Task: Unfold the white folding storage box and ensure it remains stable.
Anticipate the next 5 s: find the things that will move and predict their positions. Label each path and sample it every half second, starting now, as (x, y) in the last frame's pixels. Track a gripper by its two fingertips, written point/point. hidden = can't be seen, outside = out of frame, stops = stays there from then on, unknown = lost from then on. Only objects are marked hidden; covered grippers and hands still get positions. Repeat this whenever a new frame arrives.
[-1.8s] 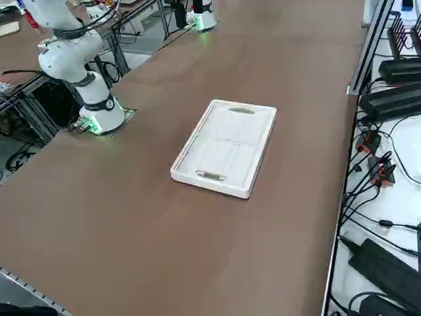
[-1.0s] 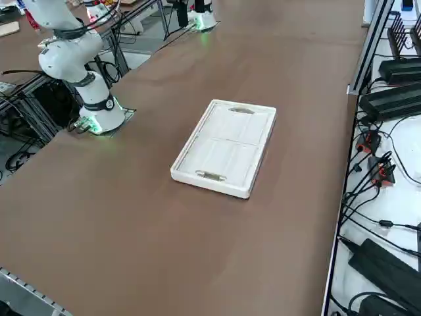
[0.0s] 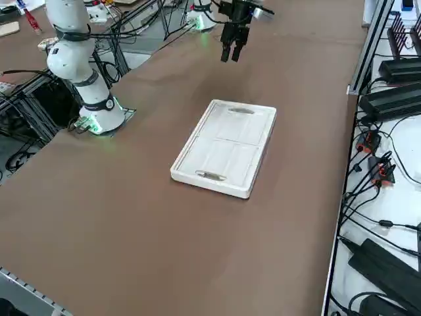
gripper: (223, 61)/(234, 61) (226, 70)/(234, 71) (228, 81)/(235, 84) (241, 93)/(246, 95) (244, 102)/(248, 104) (243, 104)/(247, 107) stops

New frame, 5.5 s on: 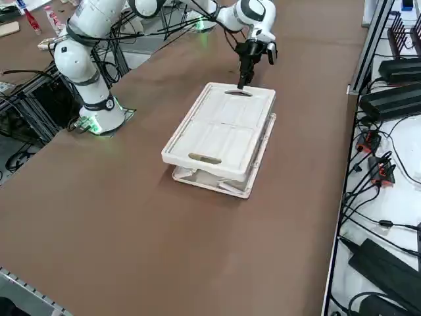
white folding storage box: (221, 139) (219, 134) (217, 130) stops
gripper: (240, 89)/(241, 92) (238, 81)/(239, 84) (235, 70)/(236, 73) (235, 65)/(236, 69) (237, 65)/(238, 68) (239, 64)/(241, 68) (240, 65)/(242, 69) (241, 63)/(243, 68) (240, 44)/(243, 57) (239, 42)/(241, 49) (241, 63)/(241, 63)

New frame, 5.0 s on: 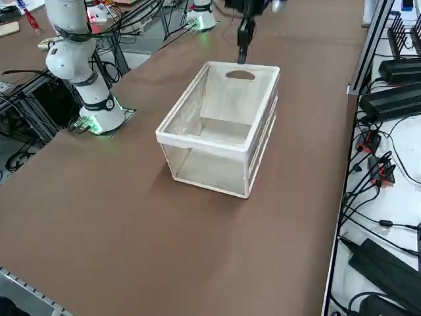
gripper: (241, 63)/(241, 63) (234, 97)/(234, 97) (238, 100)/(238, 100) (244, 93)/(245, 92) (241, 97)/(242, 96) (217, 126)/(217, 126) (193, 152)/(193, 152) (187, 161)/(187, 161) (199, 132)/(199, 132) (205, 85)/(209, 82) (191, 58)/(207, 44)

